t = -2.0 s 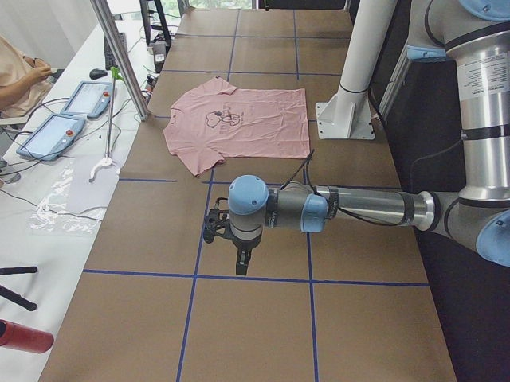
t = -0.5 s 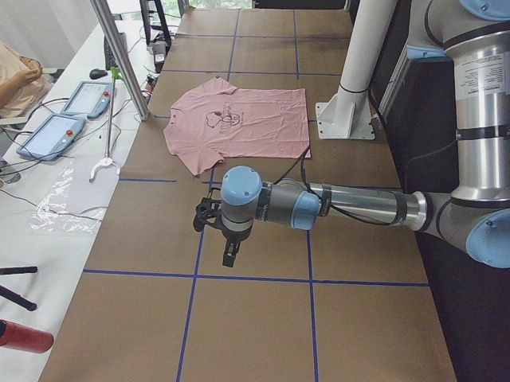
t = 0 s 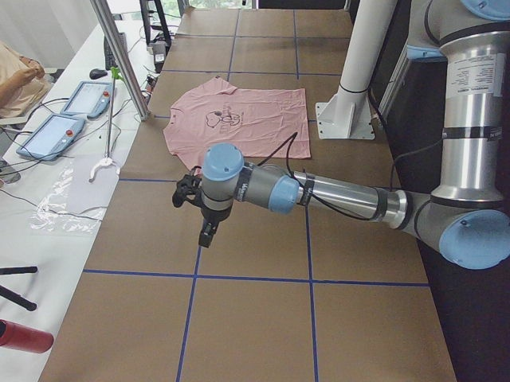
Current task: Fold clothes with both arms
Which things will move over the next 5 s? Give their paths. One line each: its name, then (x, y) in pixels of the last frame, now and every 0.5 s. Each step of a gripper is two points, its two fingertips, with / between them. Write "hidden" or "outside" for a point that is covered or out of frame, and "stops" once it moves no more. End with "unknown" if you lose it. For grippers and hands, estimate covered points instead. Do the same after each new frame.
robot's left gripper: (205, 241)/(217, 216) (161, 193)/(180, 172) (163, 180)/(182, 160) (167, 177)/(186, 158) (167, 177)/(186, 158) (167, 177)/(186, 158) (167, 177)/(186, 159) (168, 177)/(187, 158) (168, 176)/(187, 158) (169, 176)/(188, 158) (175, 167)/(195, 150)
robot's right gripper: (243, 6)/outside (226, 14)/(225, 8) (217, 40)/(219, 34) (215, 67)/(216, 61) (216, 76)/(217, 71) (215, 79)/(216, 74) (216, 80)/(217, 76) (214, 78)/(214, 78) (209, 82)/(209, 82) (208, 93)/(208, 93) (203, 95)/(207, 87)

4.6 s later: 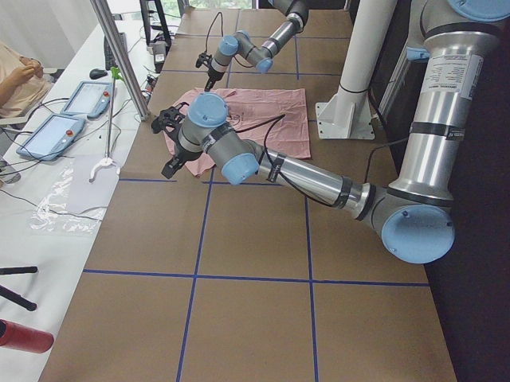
robot's left gripper: (169, 175)/(188, 156) (180, 164)/(198, 148) (187, 163)/(197, 145) (185, 168)/(191, 154) (190, 174)/(193, 164) (192, 178)/(195, 170) (194, 175)/(195, 171) (195, 163)/(195, 163) (197, 139)/(198, 139) (200, 131)/(200, 131) (205, 128)/(208, 120)
robot's right gripper: (207, 95)/(207, 93) (201, 91)/(205, 82) (196, 53)/(197, 45) (205, 28)/(203, 22) (206, 27)/(204, 21) (206, 27)/(204, 21) (206, 27)/(204, 22) (206, 27)/(205, 22) (206, 27)/(205, 22) (206, 28)/(205, 22) (212, 32)/(210, 27)

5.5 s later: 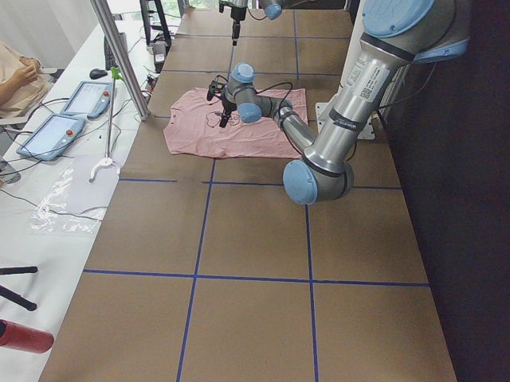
robot's left gripper: (221, 127)/(227, 111) (256, 131)/(260, 115) (293, 149)/(293, 133) (309, 158)/(308, 147) (310, 158)/(309, 151) (309, 156)/(309, 154) (309, 157)/(309, 154) (309, 156)/(309, 156) stops
robot's right gripper: (234, 47)/(233, 41) (274, 61)/(274, 54) (293, 71)/(294, 64) (296, 73)/(297, 65) (297, 73)/(298, 66) (297, 73)/(297, 66) (297, 73)/(297, 66) (297, 74)/(298, 67) (299, 84)/(300, 80) (301, 89)/(302, 86) (301, 91)/(302, 87)

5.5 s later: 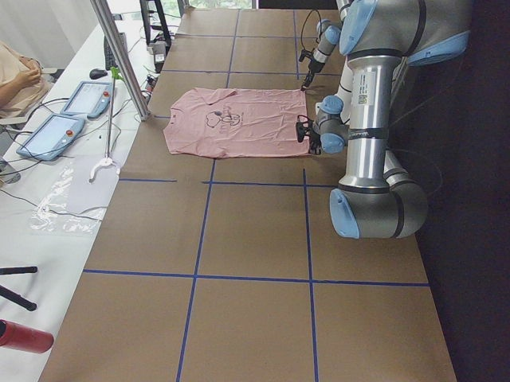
pink printed T-shirt: (237, 123) (237, 123) (237, 123) (243, 121) (259, 119) (253, 122) (248, 125) (244, 127) stops
robot's left gripper: (310, 153)/(310, 152) (310, 153)/(310, 152) (310, 152)/(310, 152) (317, 133)/(317, 133) (330, 96)/(330, 96) (298, 101)/(298, 101) (260, 114)/(260, 113) (229, 132)/(229, 132) (214, 153)/(214, 153) (216, 159)/(216, 159) (216, 160)/(216, 160)
robot's right gripper: (302, 91)/(303, 88) (303, 92)/(304, 89) (304, 90)/(304, 90) (305, 76)/(305, 76) (310, 44)/(310, 44) (285, 52)/(285, 52) (243, 65)/(243, 65) (223, 75)/(223, 75) (216, 88)/(216, 88) (217, 91)/(217, 91) (218, 92)/(218, 92)

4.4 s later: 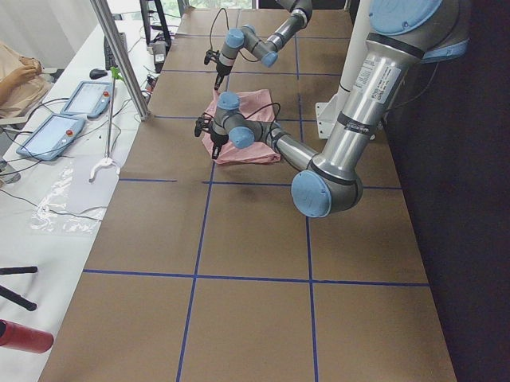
pink printed T-shirt: (242, 128) (242, 128) (242, 128) (242, 128) (242, 128) (242, 128) (242, 128) (242, 128) (234, 134) (221, 143) (208, 152)
robot's left gripper: (215, 159)/(215, 159) (216, 160)/(216, 160) (216, 159)/(217, 155) (227, 154)/(232, 138) (262, 156)/(263, 141) (275, 160)/(275, 150) (277, 161)/(277, 155) (278, 159)/(278, 159) (264, 162)/(264, 162) (212, 176)/(212, 176) (159, 184)/(159, 184)
robot's right gripper: (216, 91)/(216, 91) (218, 92)/(218, 92) (218, 93)/(219, 92) (220, 87)/(221, 79) (224, 82)/(223, 72) stops

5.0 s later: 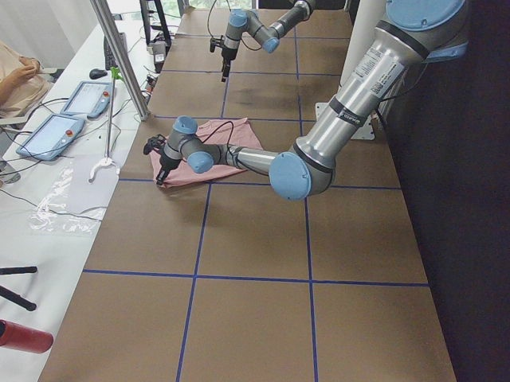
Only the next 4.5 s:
pink printed T-shirt: (206, 153) (203, 156) (202, 158) (202, 158) (202, 158) (203, 157) (203, 157) (213, 148) (226, 136) (240, 124)
robot's left gripper: (157, 185)/(157, 185) (152, 185)/(157, 179) (152, 185)/(163, 171) (152, 185)/(163, 171) (152, 185)/(163, 171) (152, 186)/(163, 171) (152, 186)/(163, 172) (152, 186)/(164, 172) (153, 183)/(164, 169) (153, 181)/(164, 167)
robot's right gripper: (223, 83)/(223, 73) (219, 88)/(221, 79) (211, 109)/(215, 103) (213, 121)/(216, 114) (218, 125)/(220, 119) (220, 127)/(222, 122) (221, 125)/(222, 124) (222, 125)/(222, 125) (233, 111)/(233, 111) (262, 98)/(262, 98)

